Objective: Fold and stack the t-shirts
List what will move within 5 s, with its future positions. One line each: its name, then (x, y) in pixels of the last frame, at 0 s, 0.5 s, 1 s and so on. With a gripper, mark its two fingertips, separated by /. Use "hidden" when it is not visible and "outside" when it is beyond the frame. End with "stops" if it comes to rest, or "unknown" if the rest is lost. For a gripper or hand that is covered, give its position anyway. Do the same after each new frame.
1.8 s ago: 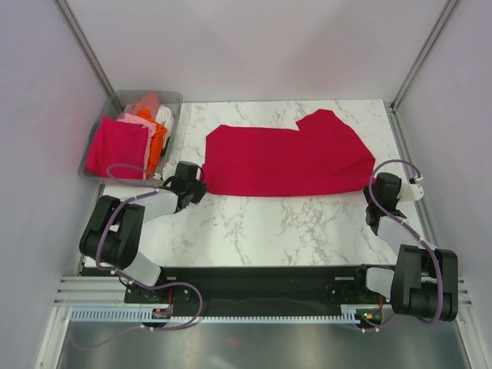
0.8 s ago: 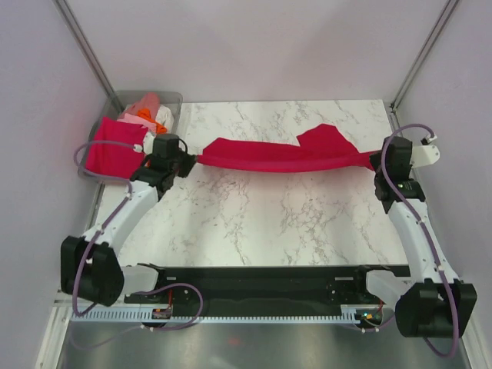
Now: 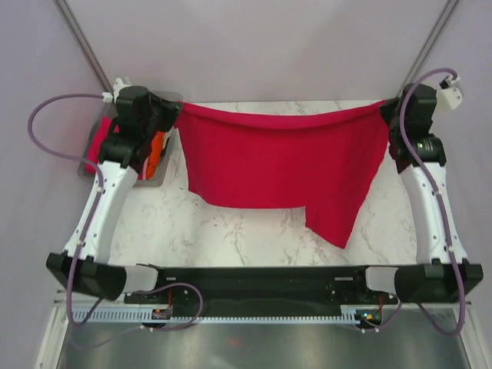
red t-shirt: (288, 163) (288, 94) (286, 130) (286, 165) (288, 179) stops
robot's left gripper: (180, 104)/(180, 104) (179, 70)/(179, 70) (199, 166)/(199, 166) (195, 185)/(195, 185) (180, 209)/(194, 193) (173, 182)/(191, 168) (181, 167)/(199, 154) (190, 155)/(206, 143) (194, 153)/(210, 143) (198, 155)/(213, 146) (200, 154)/(212, 147)
robot's right gripper: (392, 101)/(392, 101) (386, 66)/(386, 66) (358, 163)/(358, 163) (369, 185)/(369, 185) (377, 192)/(383, 204) (366, 155)/(376, 164) (349, 133)/(361, 141) (333, 118)/(347, 124) (323, 127)/(333, 129) (330, 128)/(331, 128) (331, 128)/(331, 128)

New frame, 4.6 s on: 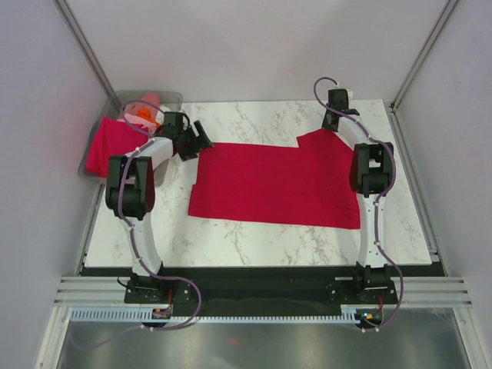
red t-shirt: (288, 181) (288, 181) (288, 182) (288, 182) (288, 183) (286, 184) (285, 188) (282, 193) stops
robot's left gripper: (198, 155)/(213, 147) (199, 152)/(212, 145) (200, 146)/(208, 142) (204, 142)/(204, 142) (204, 147)/(204, 147) (202, 152)/(202, 152) (198, 153)/(198, 153) (197, 155)/(197, 155) (196, 157)/(196, 157) (181, 159)/(196, 155) (192, 158)/(205, 154)
robot's right gripper: (331, 128)/(331, 128) (331, 128)/(331, 128) (331, 127)/(331, 127) (334, 129)/(334, 129) (344, 127)/(344, 127) (350, 134)/(350, 134) (356, 146)/(356, 146) (355, 164)/(355, 164) (358, 187)/(361, 188) (351, 183)/(364, 189) (330, 172)/(342, 176)

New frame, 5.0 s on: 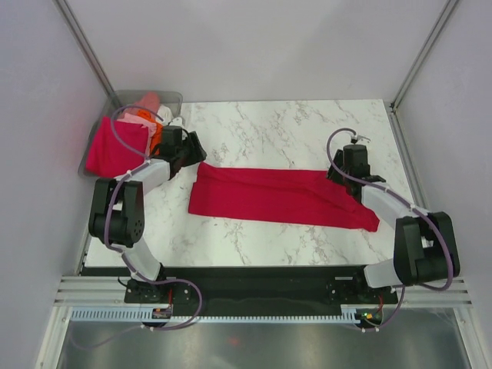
robot's left gripper: (192, 158)/(205, 154) (194, 162)/(202, 159) (196, 162)/(200, 161) (195, 162)/(199, 160) (215, 155)/(220, 155) (239, 155)/(243, 155) (242, 163)/(246, 163) (233, 165)/(238, 166) (216, 179)/(221, 179) (224, 172)/(229, 173) (224, 172)/(230, 172)
robot's right gripper: (329, 172)/(340, 176) (316, 182)/(321, 183) (320, 187)/(320, 187) (315, 191)/(324, 193) (319, 180)/(319, 180) (314, 200)/(314, 200) (316, 193)/(320, 194) (330, 187)/(332, 187) (327, 213)/(329, 213) (333, 203)/(337, 204) (329, 215)/(329, 215)

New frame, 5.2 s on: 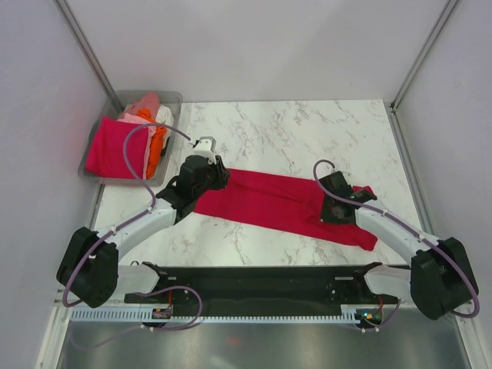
red t-shirt: (284, 204) (284, 204) (284, 204) (284, 200) (274, 174) (267, 155) (266, 154) (266, 155) (274, 161) (282, 165) (282, 166)
robot's left gripper: (224, 172)/(230, 172) (223, 173)/(229, 173) (223, 173)/(229, 173) (221, 172)/(227, 173) (214, 174)/(220, 174) (212, 176)/(219, 176) (234, 187)/(242, 189) (244, 203)/(253, 207) (259, 211)/(259, 211) (294, 215)/(313, 223) (215, 191)/(232, 186)
robot's right gripper: (325, 220)/(325, 220) (317, 223)/(322, 224) (330, 220)/(345, 230) (331, 223)/(346, 235) (327, 163)/(337, 171) (297, 127)/(314, 137) (303, 154)/(320, 163) (298, 152)/(315, 162) (302, 156)/(318, 165) (322, 153)/(341, 163) (285, 177)/(301, 181)

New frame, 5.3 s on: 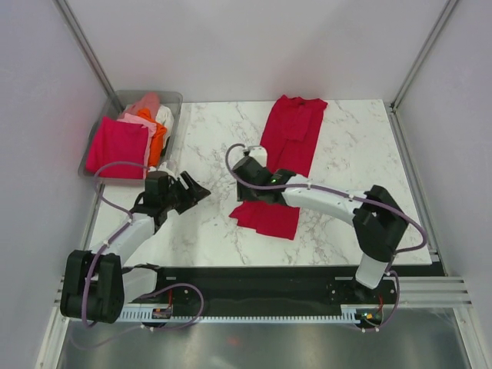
red t-shirt: (282, 166) (282, 166) (282, 166) (282, 166) (283, 165) (284, 165) (284, 165) (280, 174) (280, 175) (282, 176) (285, 162)
robot's left gripper: (197, 201)/(209, 192) (193, 203)/(204, 194) (191, 206)/(202, 196) (194, 207)/(204, 197) (224, 207)/(238, 203) (232, 211)/(245, 209) (239, 214)/(245, 213) (239, 229)/(239, 229) (234, 233)/(241, 232) (242, 236)/(242, 236) (256, 204)/(256, 204)
robot's right gripper: (241, 194)/(255, 192) (227, 212)/(238, 207) (232, 216)/(240, 209) (241, 214)/(241, 214) (262, 220)/(266, 219) (266, 222)/(278, 223) (284, 218)/(297, 221) (290, 235)/(302, 237) (285, 245)/(292, 246) (293, 247)/(293, 247) (303, 216)/(303, 216)

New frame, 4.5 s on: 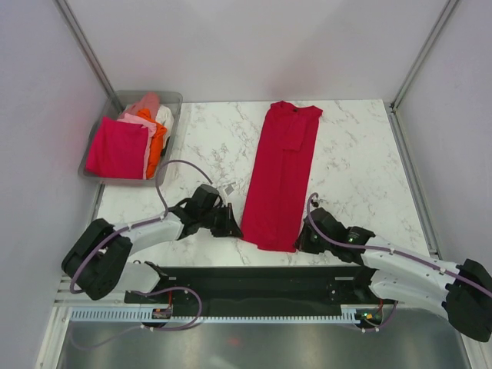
red t-shirt: (282, 176) (285, 162) (286, 153) stops
robot's left gripper: (242, 235)/(242, 235) (257, 201)/(257, 201) (264, 153)/(264, 153) (264, 144)/(264, 144) (263, 150)/(263, 150) (257, 152)/(272, 143) (238, 161)/(255, 153) (243, 182)/(257, 177) (241, 186)/(254, 182) (243, 193)/(256, 190) (252, 185)/(261, 182)
robot's right gripper: (294, 246)/(294, 246) (304, 212)/(304, 212) (311, 173)/(311, 173) (308, 161)/(308, 161) (311, 161)/(311, 161) (304, 157)/(321, 164) (308, 171)/(322, 177) (298, 195)/(309, 199) (302, 195)/(302, 195) (305, 198)/(305, 198) (305, 198)/(305, 198)

